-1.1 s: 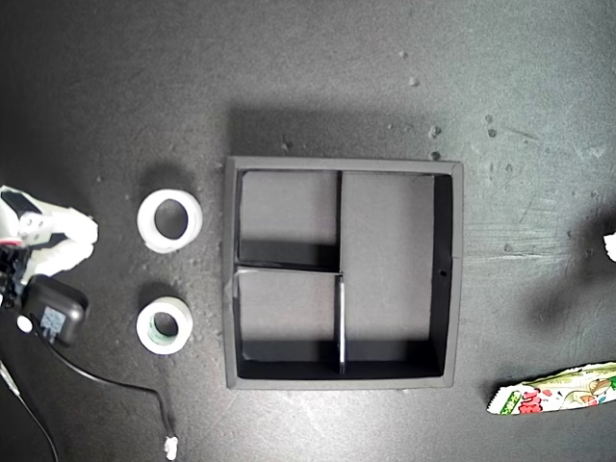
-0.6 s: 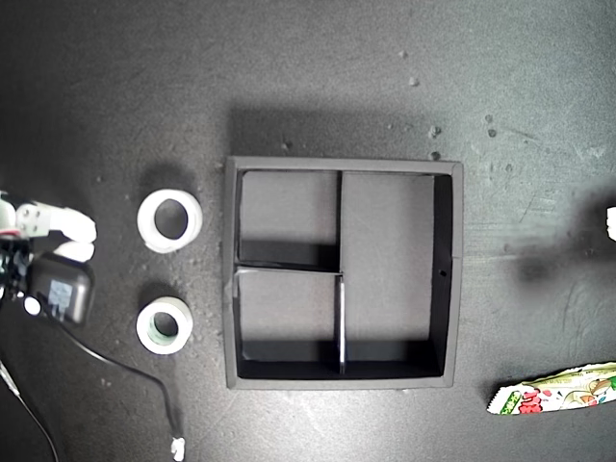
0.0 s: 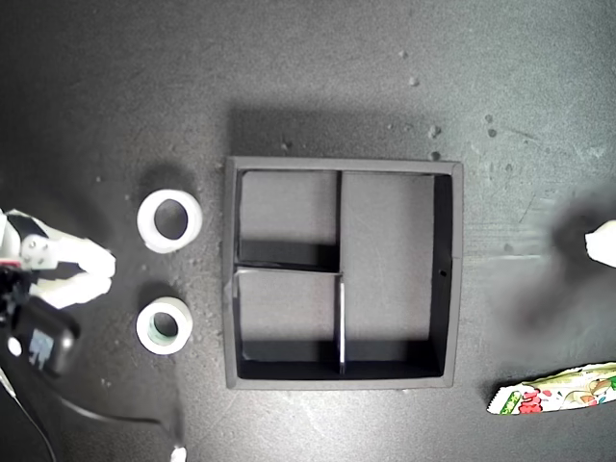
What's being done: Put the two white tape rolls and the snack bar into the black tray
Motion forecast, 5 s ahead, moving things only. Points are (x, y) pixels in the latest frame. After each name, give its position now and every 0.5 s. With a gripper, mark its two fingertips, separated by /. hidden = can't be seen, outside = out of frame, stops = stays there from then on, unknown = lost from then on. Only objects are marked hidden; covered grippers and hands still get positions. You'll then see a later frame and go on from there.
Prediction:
wide white tape roll: (169, 220) (169, 220) (169, 220) (169, 218) (169, 213) (183, 211) (260, 228) hidden (290, 222) (306, 217) (308, 217)
snack bar in green wrapper: (581, 388) (581, 388) (581, 388) (581, 388) (581, 388) (581, 388) (581, 388) (581, 388) (582, 388) (583, 387) (568, 356)
robot's left gripper: (112, 270)/(112, 270) (135, 305)/(144, 293) (145, 297)/(164, 284) (151, 260)/(168, 243) (152, 236)/(166, 219) (169, 234)/(171, 232) (235, 252)/(238, 249) (269, 279)/(272, 277) (265, 257)/(281, 241) (224, 270)/(240, 251) (121, 381)/(133, 367)
robot's right gripper: (586, 251)/(586, 251) (561, 237)/(561, 237) (577, 251)/(577, 251) (587, 307)/(599, 294) (566, 334)/(573, 334) (491, 403)/(449, 362) (552, 441)/(548, 384) (575, 437)/(573, 387) (569, 441)/(565, 388) (590, 401)/(591, 393) (569, 373)/(570, 369)

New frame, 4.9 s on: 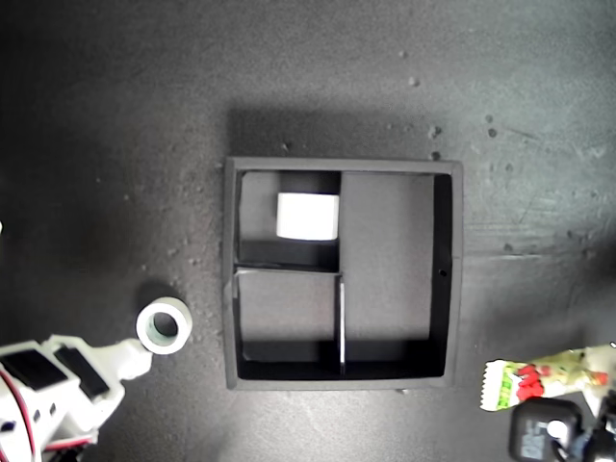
small white tape roll: (165, 325) (165, 325) (165, 325) (155, 321) (145, 317) (250, 344) (289, 332) stops
snack bar in green wrapper: (583, 371) (506, 298) (426, 277) (409, 267) (392, 257) stops
robot's left gripper: (124, 375)/(136, 360) (114, 385)/(125, 371) (138, 370)/(150, 357) (152, 345)/(164, 331) (144, 333)/(146, 330) (221, 373)/(224, 371) (281, 349)/(287, 344) (226, 333)/(230, 329) (94, 262)/(94, 261) (90, 245)/(90, 245) (100, 246)/(100, 246)
robot's right gripper: (596, 394)/(597, 390) (505, 309)/(502, 307) (423, 283)/(420, 282) (420, 269)/(417, 268) (420, 239)/(391, 230) (477, 263)/(476, 262) (557, 336)/(557, 336) outside (603, 250)/(603, 250) (593, 244)/(593, 244) (609, 232)/(609, 232)

